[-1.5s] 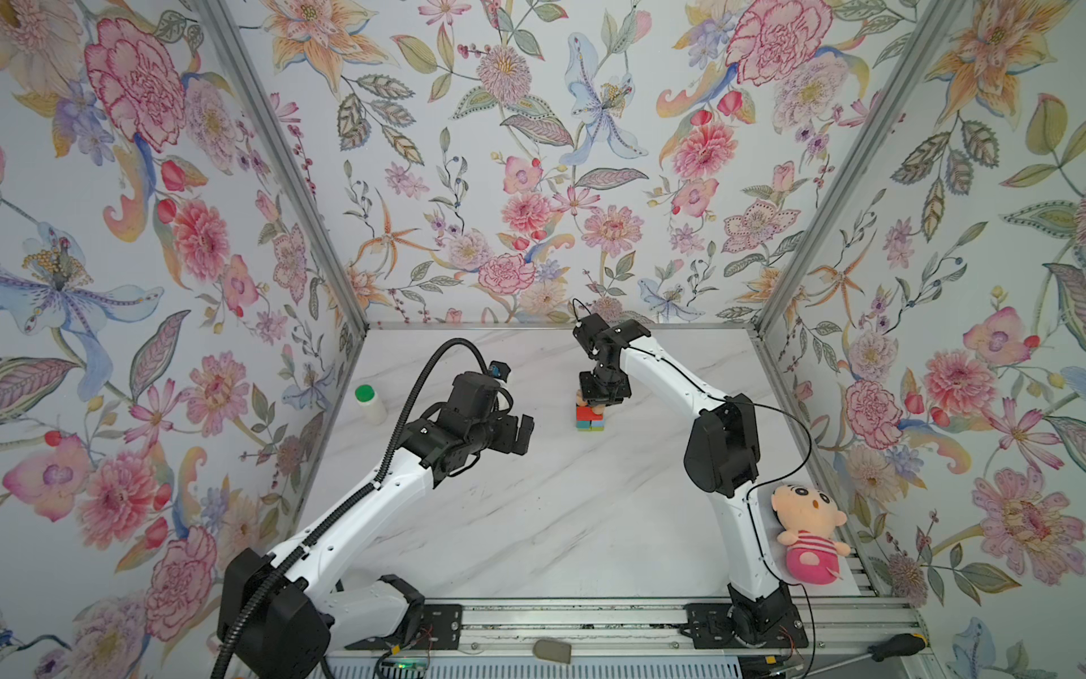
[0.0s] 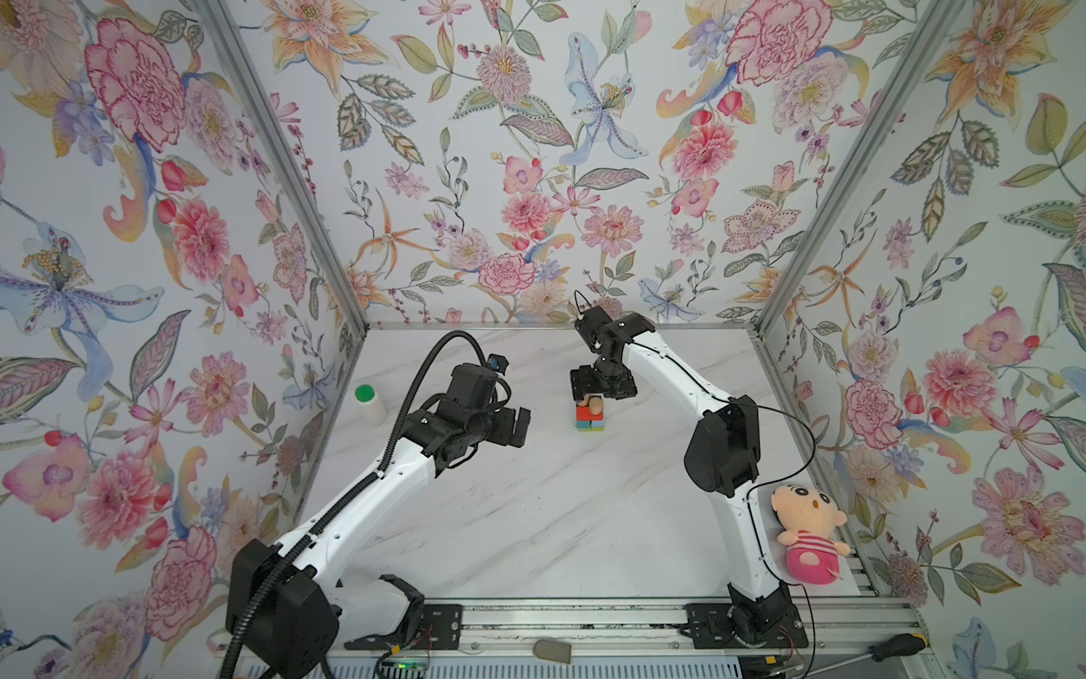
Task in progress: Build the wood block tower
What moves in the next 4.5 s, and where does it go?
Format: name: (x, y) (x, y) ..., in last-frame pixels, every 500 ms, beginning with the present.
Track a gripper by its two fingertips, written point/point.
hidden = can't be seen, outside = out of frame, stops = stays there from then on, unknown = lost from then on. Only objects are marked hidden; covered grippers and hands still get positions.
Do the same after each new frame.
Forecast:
robot's left gripper: (485, 407)/(528, 419) (461, 387)/(507, 398) (422, 394)/(474, 397) (399, 415)/(450, 410) (376, 434)/(423, 421) (360, 443)/(405, 428) (384, 424)/(429, 418) stops
robot's right gripper: (578, 399)/(615, 397) (621, 378)/(667, 378) (672, 427)/(722, 430) (701, 448)/(752, 454) (701, 456)/(751, 456) (706, 451)/(753, 457) (719, 430)/(764, 441) (697, 418)/(740, 421) stops

